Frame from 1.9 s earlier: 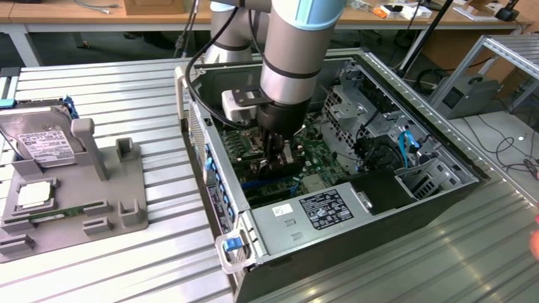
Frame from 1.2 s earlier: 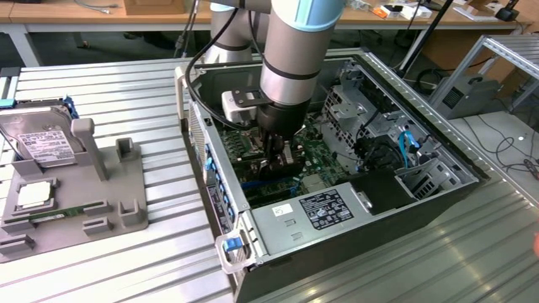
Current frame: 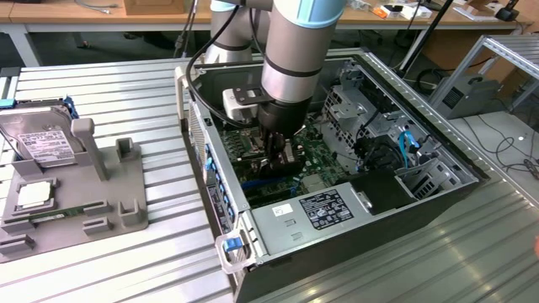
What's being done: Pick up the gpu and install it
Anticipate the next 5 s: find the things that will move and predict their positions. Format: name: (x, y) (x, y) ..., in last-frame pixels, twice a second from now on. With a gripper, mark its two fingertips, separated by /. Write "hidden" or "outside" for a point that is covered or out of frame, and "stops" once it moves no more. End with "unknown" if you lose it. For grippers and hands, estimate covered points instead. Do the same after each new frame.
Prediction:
gripper: (267, 163)/(270, 170) (268, 163)/(271, 170) (268, 163)/(270, 170) (267, 164)/(270, 172) (267, 166)/(270, 173) (268, 166)/(271, 173) (269, 163)/(272, 170) (270, 162)/(273, 169) (274, 161)/(277, 168) (274, 161)/(277, 168) (278, 160)/(281, 167)

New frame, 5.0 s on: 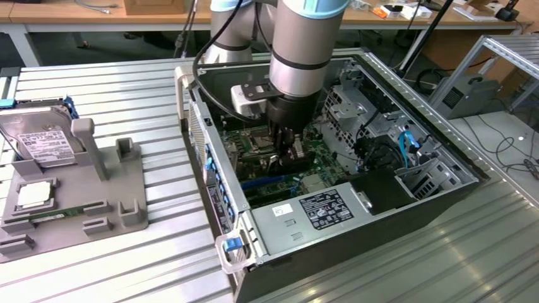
gripper: (278, 160)/(281, 167) (281, 159)/(284, 166) (277, 159)/(280, 166) (275, 160)/(278, 167) (273, 160)/(276, 167) (271, 160)/(274, 167) (269, 161)/(272, 168) (266, 162)/(268, 169) stops

